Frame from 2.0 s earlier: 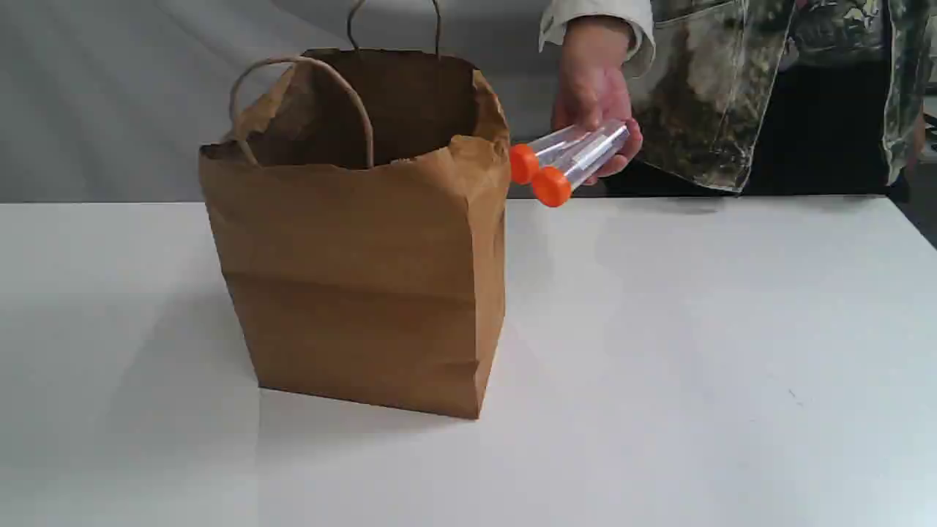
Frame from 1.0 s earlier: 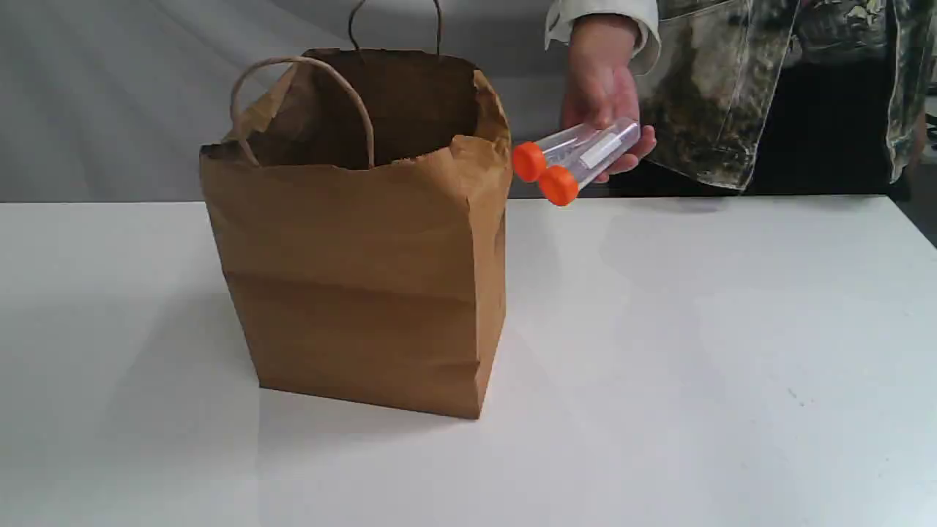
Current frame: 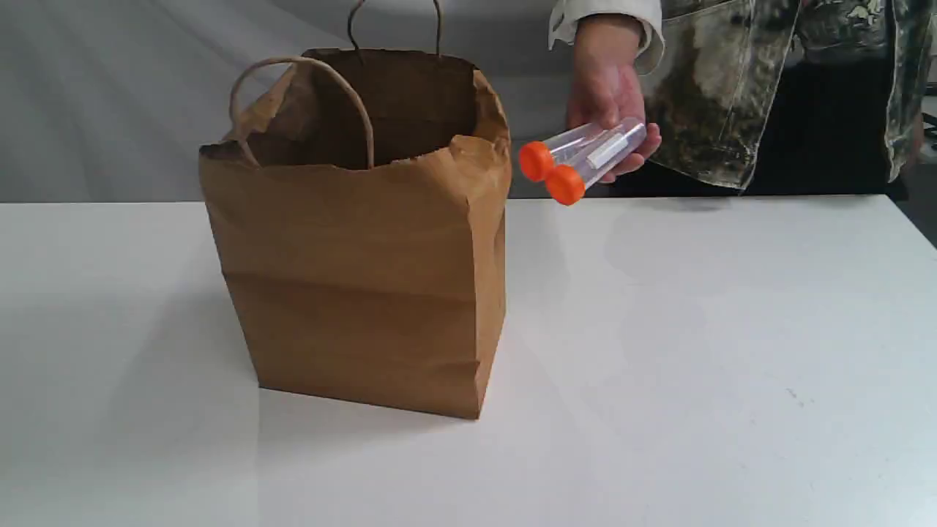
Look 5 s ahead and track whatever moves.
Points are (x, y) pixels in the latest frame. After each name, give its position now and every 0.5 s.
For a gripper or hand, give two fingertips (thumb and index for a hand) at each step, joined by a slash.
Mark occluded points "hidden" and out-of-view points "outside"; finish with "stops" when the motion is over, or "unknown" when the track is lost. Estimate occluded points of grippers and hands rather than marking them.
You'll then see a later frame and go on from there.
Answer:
clear tube with orange cap: (596, 161) (597, 161) (598, 160) (599, 160) (608, 161) (611, 164) (613, 165) (618, 168) (619, 171) (622, 174) (624, 181)
clear tube with orange cap: (568, 148) (569, 147) (569, 147) (570, 146) (578, 148) (581, 152) (586, 151) (589, 155) (591, 157) (594, 160) (596, 166)
human hand: (609, 124)/(657, 132) (610, 124)/(658, 131) (611, 124)/(659, 131) (612, 124)/(660, 130) (621, 126)/(668, 133) (622, 129)/(669, 135) (627, 129)/(672, 136) (629, 133)/(675, 138) (631, 135)/(676, 139) (633, 138)/(678, 141) (635, 144)/(680, 147)
robot's right gripper: outside outside outside outside outside outside outside outside outside (517, 29)/(562, 28) (452, 62)/(503, 58)

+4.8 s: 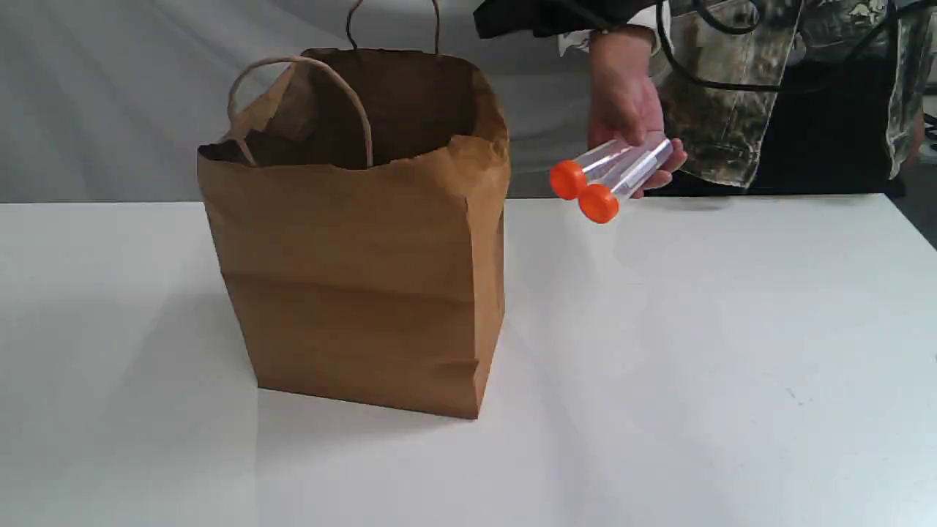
brown paper bag: (363, 234) (363, 234) (364, 234) (365, 245) (365, 244) (365, 244) (365, 247) (340, 231) (296, 188) (308, 191) (321, 193)
clear tube with orange cap: (625, 179) (622, 184) (625, 188) (627, 191) (632, 192) (638, 186) (643, 182) (649, 181) (693, 168) hidden hidden
clear tube with orange cap: (597, 164) (594, 170) (596, 173) (598, 177) (603, 177) (608, 173) (612, 169) (618, 168) (660, 154) hidden hidden
human hand: (637, 142)/(681, 145) (632, 148)/(678, 151) (634, 152)/(679, 154) (636, 153)/(682, 156) (641, 154)/(685, 157) (647, 149)/(690, 152) (651, 146)/(694, 149) (656, 144)/(698, 148) (667, 120)/(698, 128) (562, 76)/(587, 82) (457, 32)/(476, 35)
robot's left gripper: outside outside outside outside outside (193, 39)/(270, 97) (333, 80)/(401, 145) outside outside outside outside
robot's right gripper: (472, 31)/(525, 31) (447, 68)/(498, 62) (432, 141)/(480, 132) (450, 146)/(454, 145) (453, 149)/(453, 149) (453, 149)/(453, 149) (453, 150)/(453, 150) (450, 164)/(450, 164) (446, 197)/(446, 197) (460, 216)/(460, 216) (466, 218)/(466, 218)

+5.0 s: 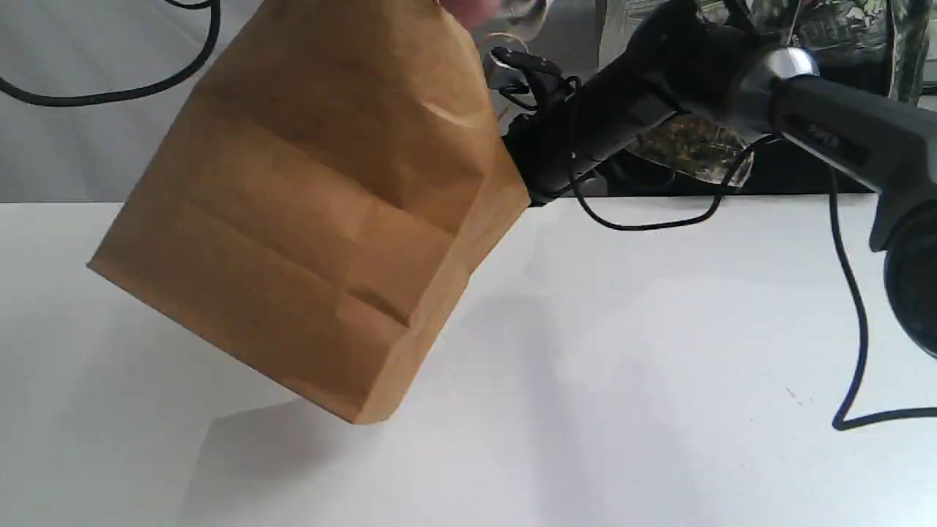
brown paper bag: (321, 193) (351, 204) (381, 215) (394, 240) (380, 275) (253, 357) (320, 272) (349, 279) (339, 296) (329, 302) (326, 303)
human hand: (457, 32)/(476, 35) (535, 113)/(538, 116) (613, 193)/(600, 198) stops
robot's left gripper: outside outside (343, 2)/(343, 2) outside/(356, 35) outside/(375, 43) outside outside (288, 58)/(378, 126) (263, 45)/(359, 99) (200, 34)/(310, 104) (197, 74)/(304, 146)
robot's right gripper: (466, 218)/(466, 218) (480, 187)/(480, 187) (484, 131)/(484, 131) (457, 123)/(506, 106) (459, 67)/(513, 46) outside (505, 9)/outside (506, 20)/(554, 3) (506, 31)/(553, 14) (504, 43)/(550, 25) (504, 42)/(550, 24)

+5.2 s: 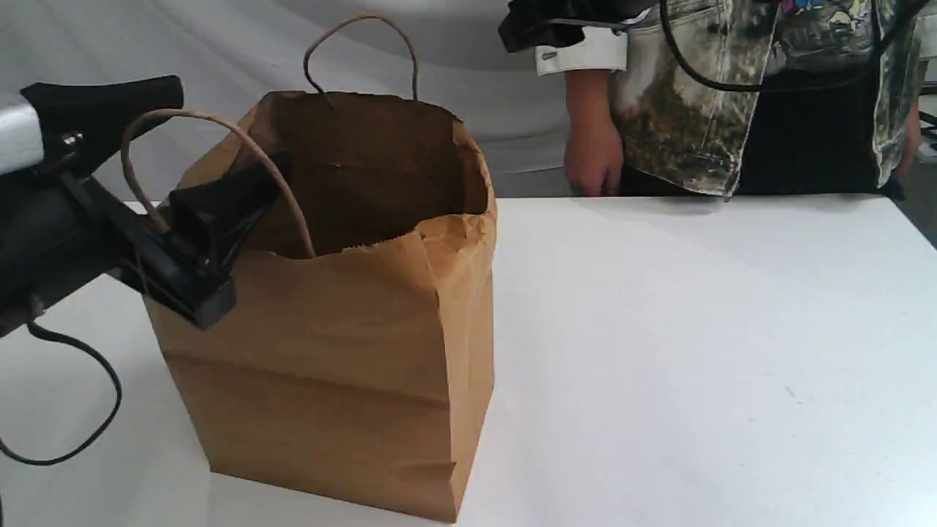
human hand: (611, 193)/(596, 199) (611, 193)/(596, 199) (612, 192)/(597, 199) (616, 192)/(605, 198) (653, 145)/(651, 162) (643, 104)/(638, 120) (644, 113)/(641, 130) (656, 115)/(653, 133) (633, 106)/(639, 136) (602, 93)/(615, 138) (665, 118)/(656, 142)
robot's left gripper: (198, 91)/(302, 165) (121, 116)/(239, 200) (7, 150)/(152, 254) outside outside outside outside outside outside stops
robot's right gripper: (504, 42)/(550, 24) (504, 41)/(550, 24) (513, 41)/(552, 27) (570, 68)/(601, 58) (817, 46)/(869, 36) (855, 184)/(918, 158) outside outside outside outside outside

